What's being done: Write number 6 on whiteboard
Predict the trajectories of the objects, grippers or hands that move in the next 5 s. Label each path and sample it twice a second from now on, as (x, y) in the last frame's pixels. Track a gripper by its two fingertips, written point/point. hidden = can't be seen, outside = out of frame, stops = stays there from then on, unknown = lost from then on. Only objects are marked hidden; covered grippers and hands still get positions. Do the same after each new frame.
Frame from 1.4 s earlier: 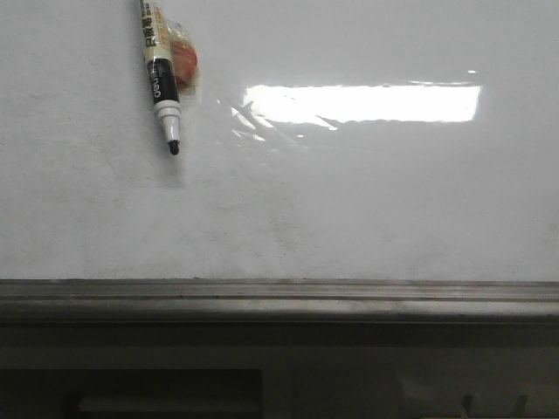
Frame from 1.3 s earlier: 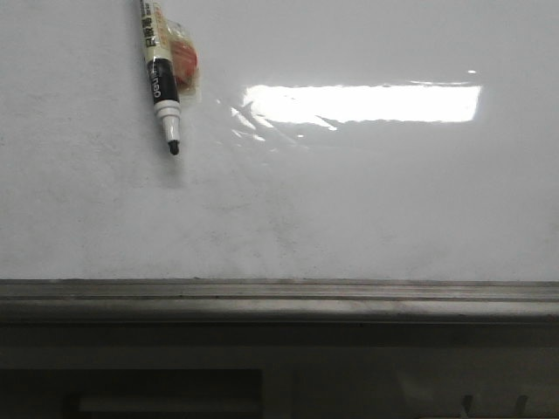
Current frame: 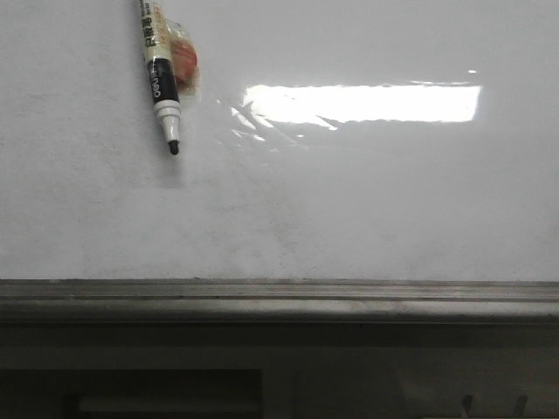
whiteboard marker with taped red magnet: (158, 51) (158, 51) (158, 51) (158, 51) (158, 51) (173, 49) (172, 70) (180, 68) (191, 62) (203, 49) (290, 0)
left gripper: outside outside outside (40, 23)/(17, 9) (192, 52)/(159, 52) (201, 66)/(174, 61) (169, 110)/(154, 88) (170, 114)/(156, 89) (181, 107)/(164, 85) (190, 92)/(174, 72) outside
right gripper: outside outside outside outside outside outside (542, 22)/(533, 0) (419, 40)/(396, 0) (276, 61)/(232, 0) (239, 38)/(217, 9) outside

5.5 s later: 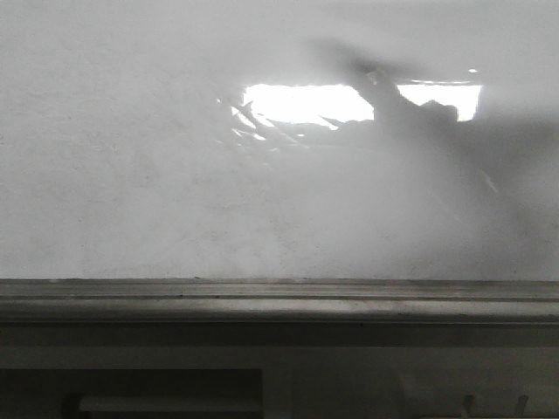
whiteboard marker with taped red magnet: hidden hidden hidden (437, 14) (374, 12) (405, 31) (401, 21) (403, 19) (404, 17) (328, 0) (73, 4)
left gripper: outside outside outside outside outside outside (337, 97)/(293, 74) (354, 100)/(308, 74) (349, 108)/(325, 74) (323, 33)/(304, 16) (111, 19)/(87, 37)
right gripper: outside outside outside (483, 5)/(465, 0) (414, 3)/(405, 0) (456, 16)/(440, 0) outside outside outside outside outside

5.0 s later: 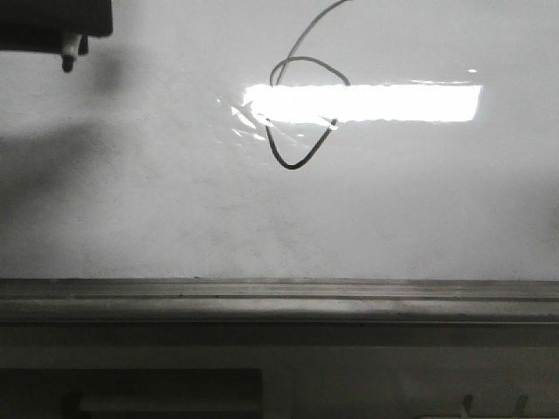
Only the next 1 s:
whiteboard marker with taped red magnet: (73, 4) (101, 15) (128, 26)
left gripper: (111, 19)/(87, 37) (136, 44)/(111, 54) (162, 68)/(135, 71)

